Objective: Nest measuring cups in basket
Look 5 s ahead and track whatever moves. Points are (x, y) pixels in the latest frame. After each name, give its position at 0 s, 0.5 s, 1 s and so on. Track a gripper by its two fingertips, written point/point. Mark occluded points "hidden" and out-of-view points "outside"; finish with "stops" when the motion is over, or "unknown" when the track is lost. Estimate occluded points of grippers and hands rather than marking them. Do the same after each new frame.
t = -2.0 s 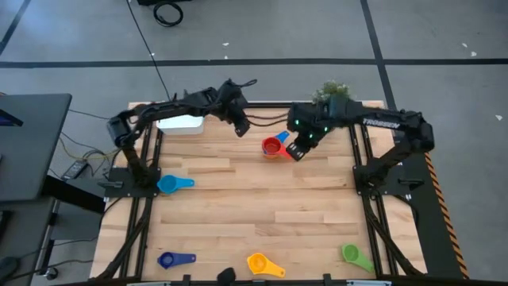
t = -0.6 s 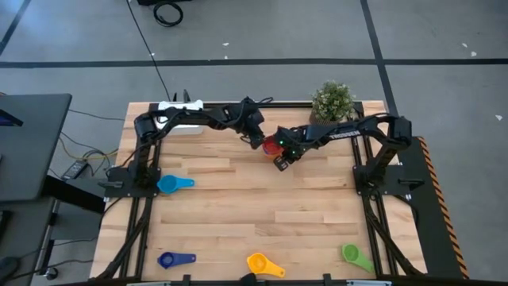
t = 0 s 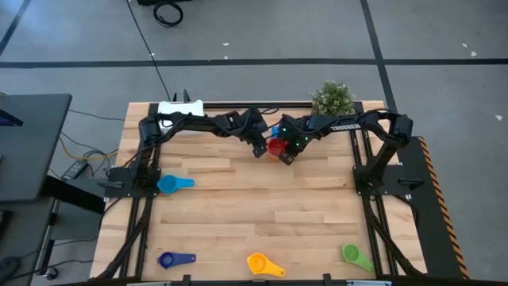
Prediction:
red measuring cup: (279, 148) (280, 160) (282, 173) (281, 175) (280, 174) (279, 173) (270, 170) stops
medium blue measuring cup: (276, 143) (277, 157) (278, 171) (277, 173) (277, 173) (276, 173) hidden hidden hidden hidden hidden
orange measuring cup: (276, 149) (277, 161) (278, 174) (278, 176) (278, 176) (277, 176) (270, 173) stops
robot's left gripper: (267, 143)/(269, 146) (270, 156)/(271, 159) (268, 173)/(268, 177) (265, 170)/(266, 174) (266, 165)/(267, 169) (268, 158)/(269, 161) (270, 154)/(272, 158) (264, 153)/(265, 156) (240, 145)/(242, 148) (201, 157)/(205, 160) (190, 165)/(194, 168)
robot's right gripper: (286, 154)/(286, 154) (283, 169)/(283, 169) (290, 184)/(290, 184) (298, 177)/(298, 177) (297, 165)/(297, 165) (287, 162)/(287, 162) (280, 161)/(280, 161) (291, 155)/(291, 155) (299, 137)/(299, 137) (298, 142)/(298, 142) (299, 143)/(299, 142)

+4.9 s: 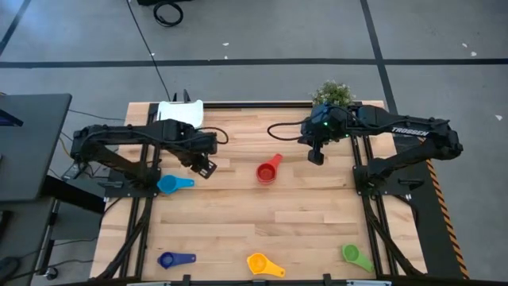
light blue measuring cup: (173, 184) (173, 184) (173, 184) (173, 184) (180, 181) (198, 171) (217, 162) (243, 148) (257, 147) (260, 156) (268, 162)
robot's left gripper: (197, 164)/(201, 167) (178, 176)/(184, 180) (172, 190)/(177, 193) (169, 191)/(174, 194) (176, 194)/(179, 196) (192, 197)/(192, 197) (211, 181)/(212, 181) (250, 153)/(250, 154) (264, 157)/(264, 157) (266, 163)/(267, 163) (275, 166)/(275, 166)
robot's right gripper: (298, 142)/(298, 142) (299, 143)/(299, 143) (299, 143)/(299, 142) (299, 143)/(299, 143) (299, 143)/(299, 143) (299, 140)/(299, 140) (303, 129)/(303, 129) (305, 126)/(305, 126) (308, 121)/(308, 121) (309, 116)/(309, 116) (312, 116)/(312, 116)

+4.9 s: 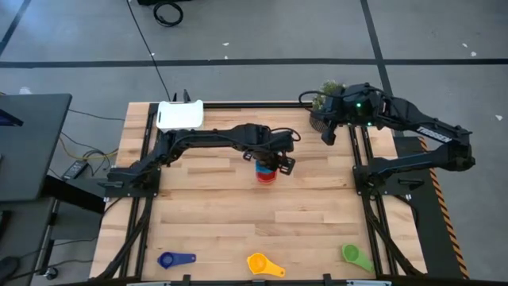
light blue measuring cup: (268, 161) (269, 166) (268, 171) stops
robot's left gripper: (275, 167)/(275, 167) (277, 173)/(278, 173) (275, 177)/(276, 177) (273, 178)/(274, 178) (272, 179)/(277, 181) (274, 177)/(279, 180) (261, 189)/(264, 194) (253, 205)/(255, 211) (255, 226)/(257, 232) (260, 244)/(260, 251) (258, 249)/(258, 255)
robot's right gripper: (310, 115)/(311, 115) (324, 137)/(324, 137) (328, 145)/(328, 144) (328, 146)/(328, 146) (328, 146)/(328, 146) (330, 148)/(330, 148) (335, 156)/(335, 156) stops

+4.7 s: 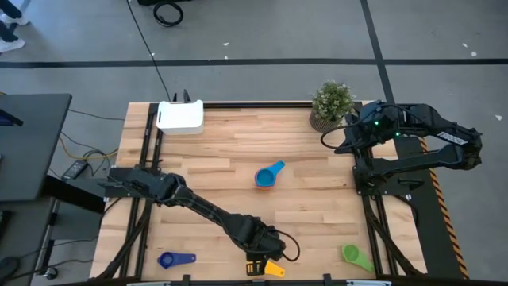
yellow measuring cup: (264, 265) (264, 265) (264, 265) (266, 259) (270, 229) (275, 184) (274, 171) (272, 167) (272, 169) (272, 173) (273, 175)
robot's left gripper: (258, 248)/(258, 255) (258, 249)/(258, 256) (260, 251)/(260, 257) (260, 255)/(260, 257) (267, 232)/(267, 232) (266, 183)/(266, 183) (264, 167)/(265, 167) (262, 164)/(262, 164) (262, 169)/(262, 169) (262, 171)/(262, 171) (262, 176)/(263, 176)

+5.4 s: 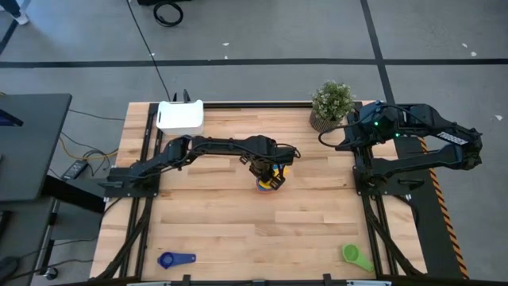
robot's left gripper: (261, 177)/(264, 179) (261, 176)/(264, 178) (261, 176)/(261, 176) (261, 174)/(262, 175) (259, 177)/(260, 178) (258, 178)/(262, 180) (264, 173)/(267, 175) (274, 182)/(276, 185) (269, 207)/(272, 211) (266, 214)/(268, 218) (254, 215)/(256, 219)
robot's right gripper: (336, 151)/(336, 150) (336, 151)/(336, 150) (336, 151)/(336, 150) (336, 151)/(336, 150) (336, 151)/(336, 150) (335, 151)/(335, 150) (336, 151)/(336, 150) (361, 175)/(361, 175) (374, 185)/(374, 185) (363, 196)/(363, 195) (363, 220)/(363, 220)

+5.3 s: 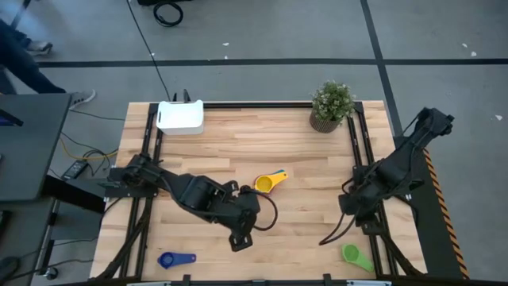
green measuring cup: (356, 257) (356, 257) (356, 257) (356, 257) (357, 256) (356, 246) (337, 221) (313, 196) (296, 176) (295, 172) (293, 168)
robot's left gripper: (249, 217)/(250, 222) (240, 220)/(241, 226) (241, 219)/(242, 224) (241, 219)/(242, 224) (241, 219)/(242, 224) (240, 218)/(241, 224) (238, 218)/(240, 223) (236, 216)/(237, 220) (238, 209)/(241, 213) (242, 210)/(245, 213) (252, 215)/(255, 218)
robot's right gripper: (359, 228)/(358, 226) (357, 238)/(355, 232) (353, 248)/(351, 241) (351, 249)/(349, 243) (347, 245)/(347, 244) (352, 237)/(352, 236) (326, 212)/(326, 211) (301, 182)/(301, 182) (287, 169)/(287, 169) (287, 171)/(286, 171) (280, 168)/(280, 168)

